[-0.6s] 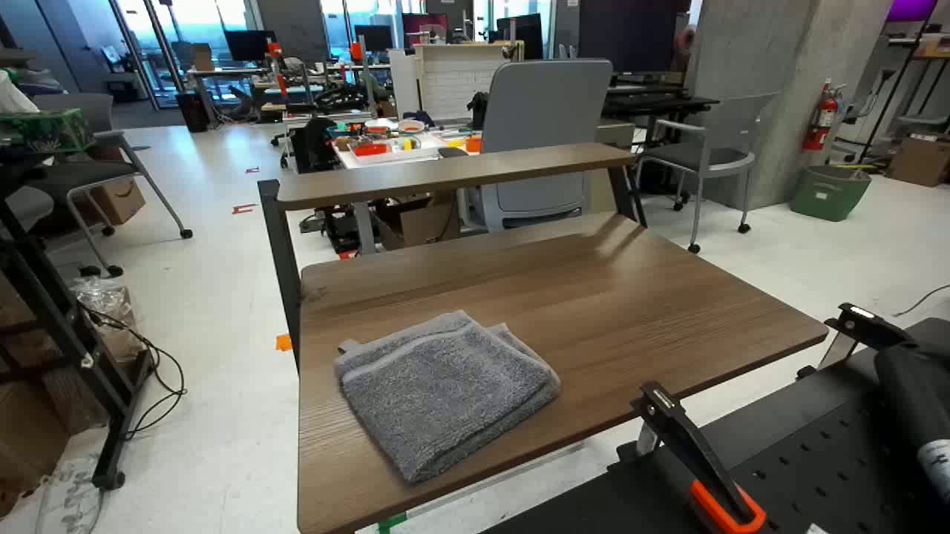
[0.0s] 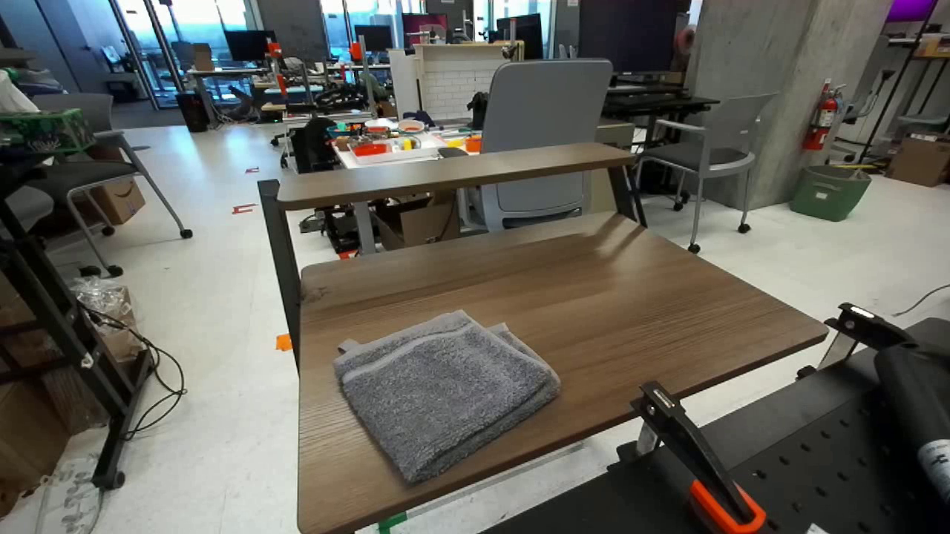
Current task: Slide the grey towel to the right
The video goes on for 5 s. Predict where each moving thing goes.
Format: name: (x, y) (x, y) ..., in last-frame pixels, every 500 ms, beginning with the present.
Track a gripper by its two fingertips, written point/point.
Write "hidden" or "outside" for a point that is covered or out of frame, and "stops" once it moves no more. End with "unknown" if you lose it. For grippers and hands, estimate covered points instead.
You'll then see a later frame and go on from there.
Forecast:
grey folded towel: (444, 390) (444, 390) (444, 390) (444, 390) (444, 390) (444, 390) (444, 390) (445, 390) (465, 374) (511, 337) (566, 307)
black robot gripper: outside outside outside (731, 88)/(786, 64) (592, 218)/(645, 201) (533, 277)/(579, 249) (474, 337)/(514, 297) (438, 378)/(473, 330) (458, 368)/(491, 322) (502, 334)/(533, 297) (555, 304)/(590, 278)

